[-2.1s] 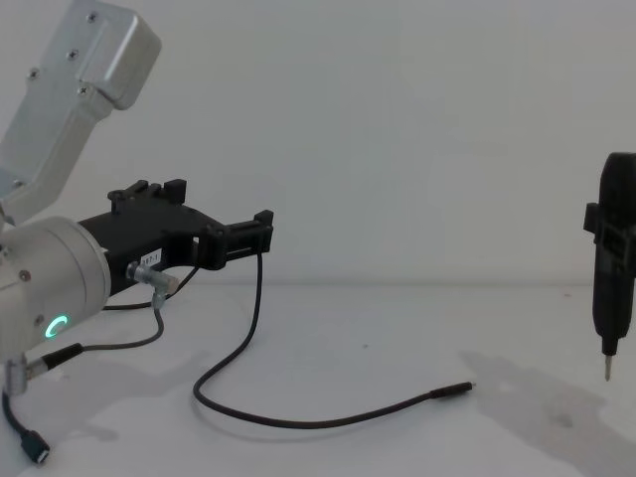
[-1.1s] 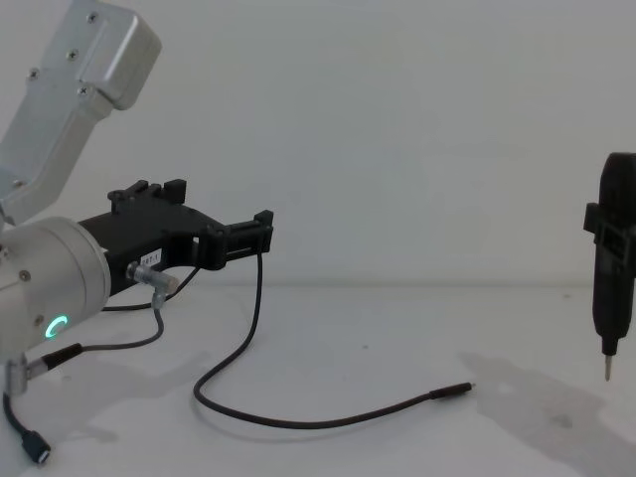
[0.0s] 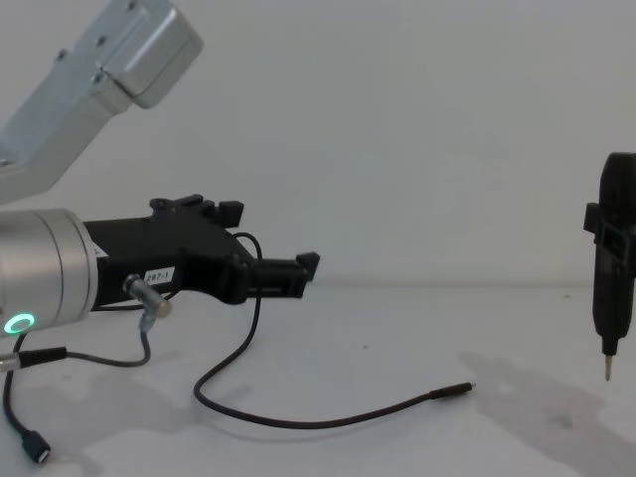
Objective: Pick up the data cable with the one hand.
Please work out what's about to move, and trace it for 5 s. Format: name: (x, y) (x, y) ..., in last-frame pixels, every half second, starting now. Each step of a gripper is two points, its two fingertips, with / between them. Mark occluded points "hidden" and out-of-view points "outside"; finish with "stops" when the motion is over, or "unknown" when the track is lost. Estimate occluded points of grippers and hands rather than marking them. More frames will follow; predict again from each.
black data cable: (225, 358) (225, 358) (225, 358) (225, 358) (225, 358) (223, 357) (214, 353) (207, 350) (205, 342) (204, 324) (206, 308)
black test pen: (615, 256) (615, 256) (615, 256) (615, 256) (615, 256) (615, 256) (615, 256) (615, 256) (611, 226) (595, 130) (574, 70)
left gripper: (312, 262)/(235, 212) (341, 312)/(273, 250) (367, 351)/(305, 285) (383, 381)/(323, 314) (394, 405)/(333, 338) (392, 415)/(336, 352) (378, 403)/(346, 366) (363, 391)/(351, 376) (361, 370)/(354, 360) (358, 307)/(351, 296) (356, 262)/(349, 250)
right gripper: (606, 235)/(590, 217) (606, 235)/(590, 217) (606, 235)/(590, 217) (606, 235)/(590, 217) (606, 235)/(590, 217) (606, 235)/(590, 217) (606, 235)/(590, 217) (606, 235)/(590, 217) (602, 203)/(586, 187) (589, 98)/(573, 86) (576, 17)/(561, 10)

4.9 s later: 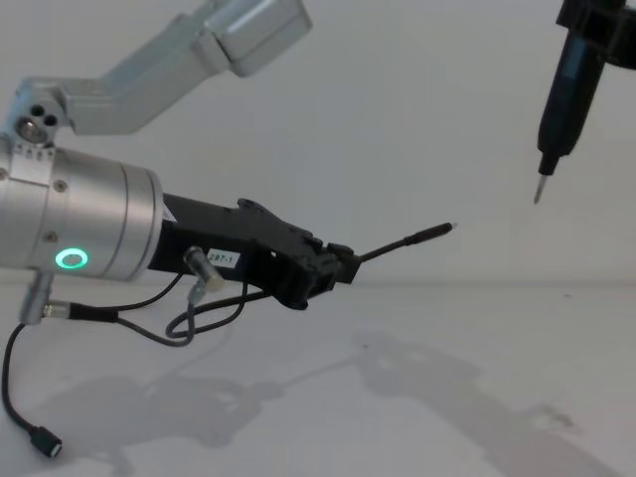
black test pen: (577, 72) (549, 66) (514, 66) (500, 69) (505, 74) (508, 70) (503, 68) (502, 69) (507, 72) stops
left gripper: (356, 265)/(349, 253) (357, 249)/(350, 237) (357, 241)/(350, 230) stops
right gripper: (579, 19)/(563, 12) (553, 8)/(538, 3) (518, 7)/(505, 3) (501, 12)/(489, 8) (503, 19)/(491, 16) (505, 16)/(493, 12) (499, 14)/(488, 11) (498, 16)/(486, 13) (503, 20)/(491, 16) stops

